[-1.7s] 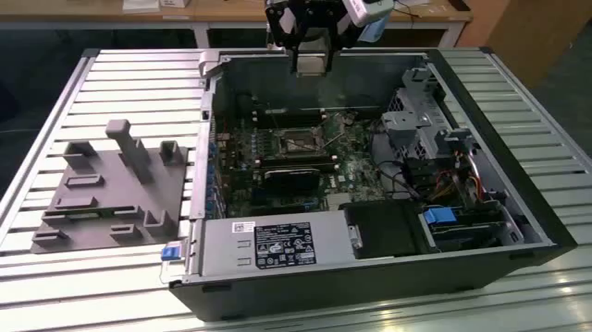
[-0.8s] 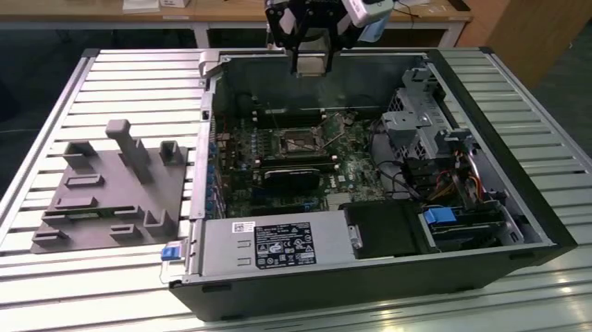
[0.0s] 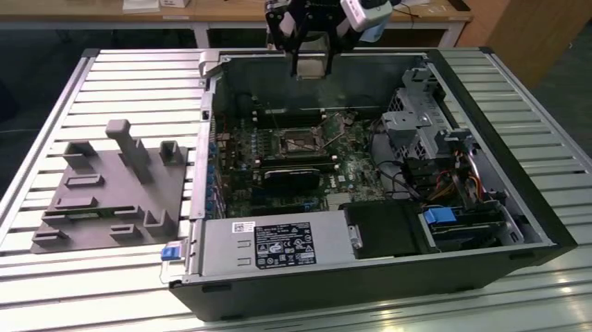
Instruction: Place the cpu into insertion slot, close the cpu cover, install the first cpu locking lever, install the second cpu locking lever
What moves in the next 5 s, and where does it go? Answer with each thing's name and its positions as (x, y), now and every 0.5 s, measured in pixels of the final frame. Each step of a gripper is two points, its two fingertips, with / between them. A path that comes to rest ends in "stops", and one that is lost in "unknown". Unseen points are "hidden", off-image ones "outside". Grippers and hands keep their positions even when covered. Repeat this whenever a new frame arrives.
silver CPU chip: (311, 68) (311, 71) (311, 73) (311, 76) (311, 77) (311, 80) (312, 82) (311, 86) (310, 90) (310, 94) (309, 98)
gripper: (325, 71)/(297, 71) (325, 73)/(297, 73) (325, 76)/(297, 75) (325, 78)/(297, 78) (325, 80)/(297, 80) (325, 82)/(298, 82) (326, 84)/(299, 85) (326, 88)/(300, 89) (324, 92)/(298, 93) (323, 96)/(297, 97) (323, 99)/(297, 100)

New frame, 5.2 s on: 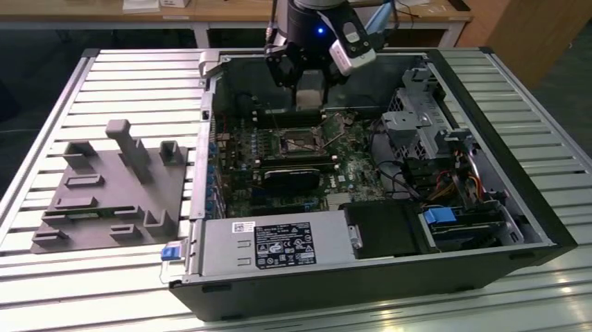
silver CPU chip: (309, 100) (308, 102) (308, 105) (307, 108) (307, 110) (307, 112) (307, 114) stops
gripper: (322, 100)/(297, 101) (322, 103)/(296, 104) (321, 106)/(296, 107) (321, 109)/(296, 109) (321, 111)/(296, 112) (320, 113)/(296, 114) (320, 115)/(295, 116) (320, 117)/(296, 117) (321, 118)/(296, 117) stops

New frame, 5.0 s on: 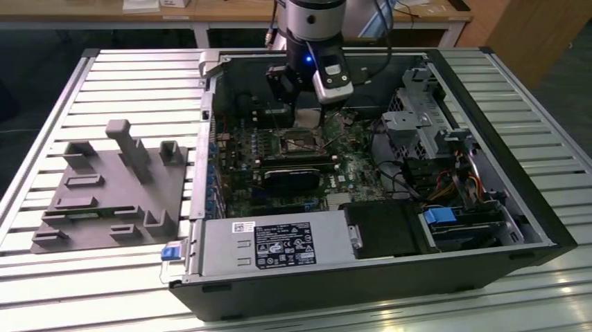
gripper: (321, 122)/(297, 118) (321, 124)/(298, 118) (321, 126)/(299, 119) (321, 127)/(300, 119) (321, 129)/(300, 119) (321, 130)/(301, 119) (320, 132)/(302, 120) (320, 133)/(303, 120) stops

